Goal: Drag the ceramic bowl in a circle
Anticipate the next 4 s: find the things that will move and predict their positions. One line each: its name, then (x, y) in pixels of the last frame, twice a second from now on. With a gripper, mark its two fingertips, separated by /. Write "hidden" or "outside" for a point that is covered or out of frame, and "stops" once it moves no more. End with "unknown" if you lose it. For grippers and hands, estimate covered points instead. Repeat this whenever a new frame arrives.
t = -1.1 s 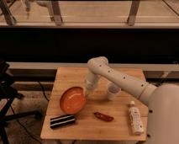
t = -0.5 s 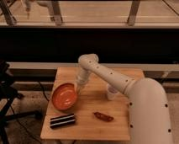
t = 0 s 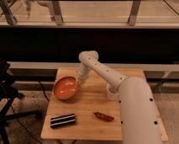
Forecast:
orange ceramic bowl: (66, 88) (77, 84) (82, 88) (84, 95) (75, 100) (67, 97) (71, 89) (81, 88) (86, 90)
robot's right gripper: (78, 86)/(77, 86) (89, 83)/(88, 83) (95, 87)/(93, 87) (97, 94)/(96, 94) (89, 97)/(88, 97) (78, 95)/(76, 95) (81, 89)/(79, 89) (95, 88)/(93, 87) (100, 92)/(98, 92)

